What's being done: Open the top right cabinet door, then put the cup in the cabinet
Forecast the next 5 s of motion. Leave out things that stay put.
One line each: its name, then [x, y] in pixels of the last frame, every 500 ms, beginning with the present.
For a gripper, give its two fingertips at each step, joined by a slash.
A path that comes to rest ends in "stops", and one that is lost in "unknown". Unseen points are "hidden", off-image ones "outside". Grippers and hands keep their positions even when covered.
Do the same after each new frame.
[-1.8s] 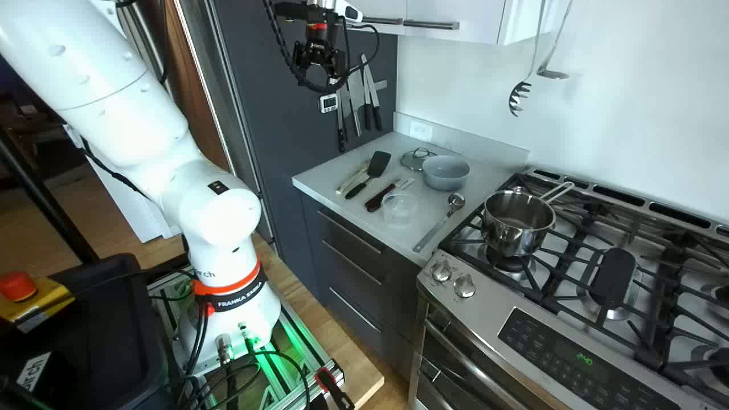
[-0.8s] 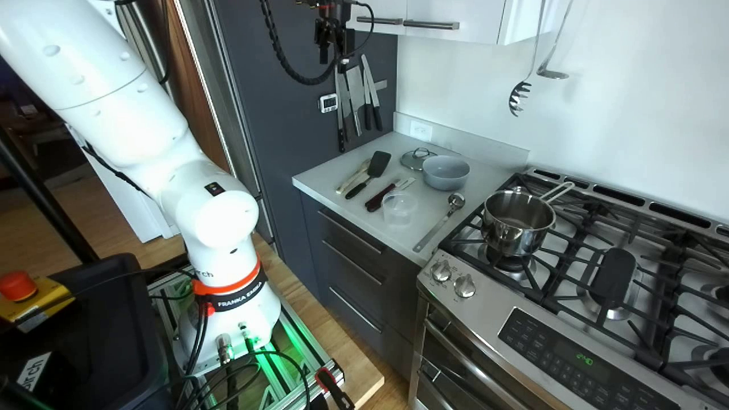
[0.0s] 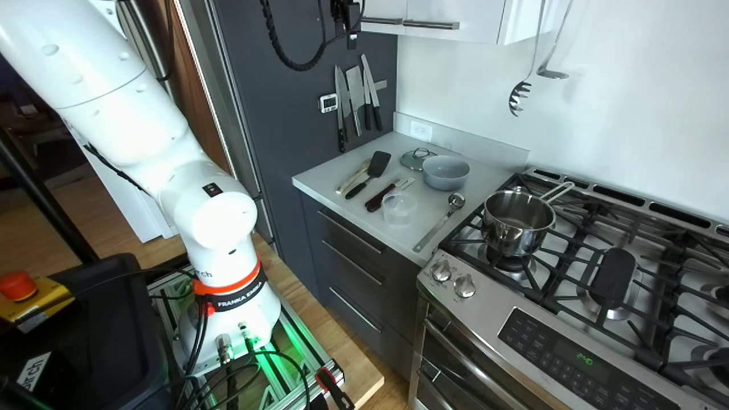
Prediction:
gripper: [353, 50]/[342, 39] [375, 38]/[369, 22] [394, 37]/[397, 14] [404, 39]/[414, 14] [406, 45]/[415, 19] [406, 46]/[415, 20] [405, 50]/[416, 25] [401, 51]/[411, 28] [406, 54]/[411, 31] [406, 59]/[411, 37] [404, 63]/[408, 40]

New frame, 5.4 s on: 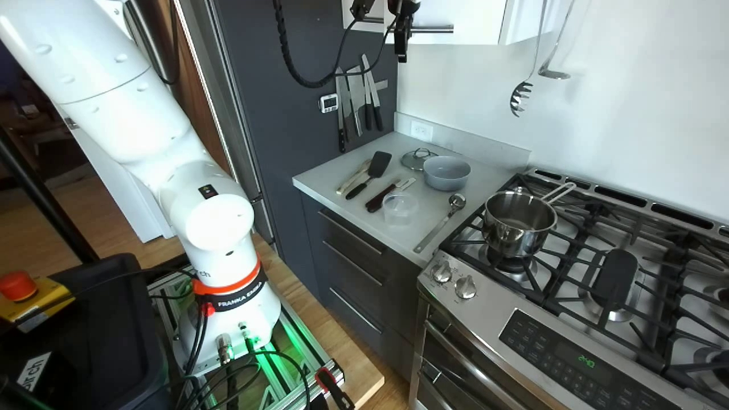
gripper: [404, 62]/[408, 40] [419, 61]/[422, 37] [431, 65]/[428, 43] [438, 66]/[431, 43] [445, 70]/[437, 44] [449, 72]/[441, 44] [473, 59]/[468, 28] [495, 52]/[495, 17] [506, 62]/[507, 26] [496, 89]/[491, 56] [471, 123]/[468, 89]

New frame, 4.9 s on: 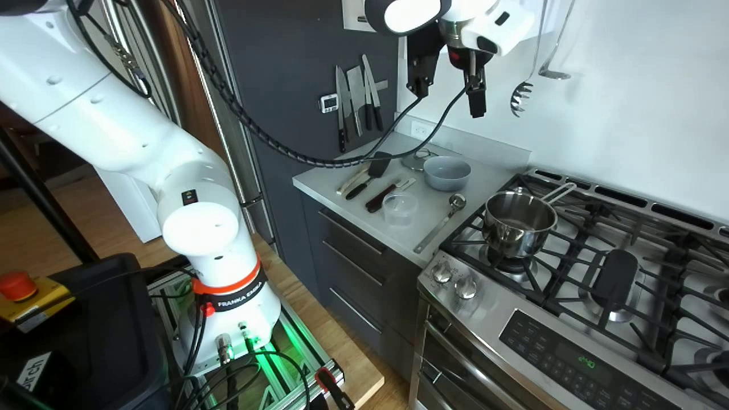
gripper: [479, 116]/[474, 82] [467, 125]/[464, 91] [460, 130]/[451, 100] [430, 168]/[416, 144] [410, 184]/[396, 162] [410, 185]/[396, 163] [394, 190]/[382, 170] [391, 199]/[383, 177] [397, 202]/[390, 180] [399, 199]/[391, 177] [408, 209]/[399, 188]

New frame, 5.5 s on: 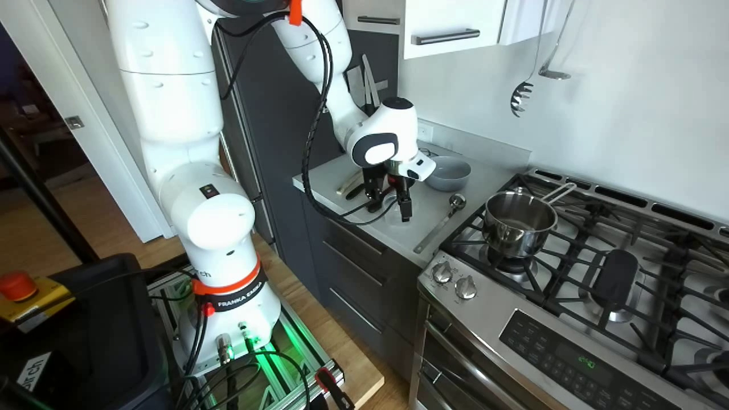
clear plastic cup: [399, 210] [401, 208] [403, 207] [404, 206] [394, 201] [384, 197] [375, 192] [368, 183] [364, 174] [360, 165] [356, 153]
gripper: [406, 220]/[400, 200] [402, 221]/[401, 211] [401, 218]/[401, 216] [409, 217]/[408, 215] [405, 208]/[404, 206] [394, 201]/[394, 199] [382, 199]/[381, 198] [374, 189]/[373, 188] [371, 179]/[370, 178] [370, 176]/[369, 175] [367, 161]/[366, 160]

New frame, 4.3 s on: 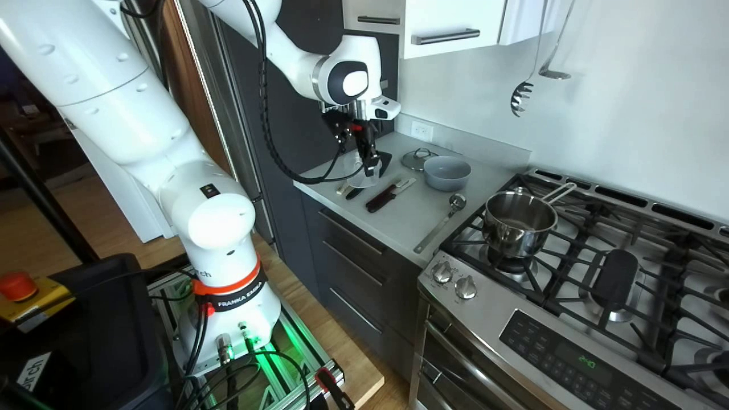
clear plastic cup: [361, 170] [358, 157] [353, 136] [351, 111] [353, 100] [360, 78] [367, 57] [373, 47] [382, 28] [391, 10] hidden
gripper: [370, 176]/[369, 175] [370, 169]/[369, 168] [361, 139]/[360, 138] [358, 111]/[358, 110] [359, 108]/[358, 107] [363, 85]/[362, 84] [372, 61]/[372, 59] [377, 55]/[376, 54] [389, 28]/[388, 27] [401, 8]/[400, 6] outside

